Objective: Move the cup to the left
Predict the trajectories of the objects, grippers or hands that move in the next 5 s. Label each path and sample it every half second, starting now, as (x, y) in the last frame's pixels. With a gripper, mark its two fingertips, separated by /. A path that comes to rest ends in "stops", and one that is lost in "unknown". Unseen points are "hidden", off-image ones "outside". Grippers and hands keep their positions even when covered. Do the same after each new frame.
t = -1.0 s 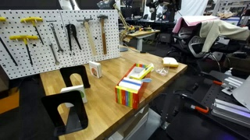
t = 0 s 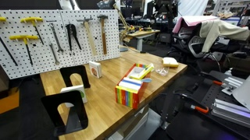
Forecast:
clear plastic cup: (162, 67) (162, 67) (162, 67) (162, 67) (162, 67) (162, 67) (162, 67) (162, 65) (161, 61) (151, 60) (137, 58)
black robot gripper: (153, 24)/(171, 24) (152, 33)/(171, 34) (152, 42)/(170, 43) (152, 48)/(170, 48) (154, 55)/(171, 55) (154, 61)/(169, 60) (155, 65)/(165, 64) (155, 63)/(161, 63) (155, 60)/(157, 60) (144, 58)/(146, 58) (130, 57)/(132, 57)

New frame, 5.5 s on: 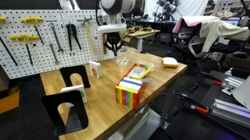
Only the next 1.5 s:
clear plastic cup: (122, 57) (122, 65) (121, 67) (121, 68)
black robot gripper: (115, 56)/(117, 56) (115, 64)/(116, 63) (113, 62)/(119, 61) (111, 59)/(122, 57)

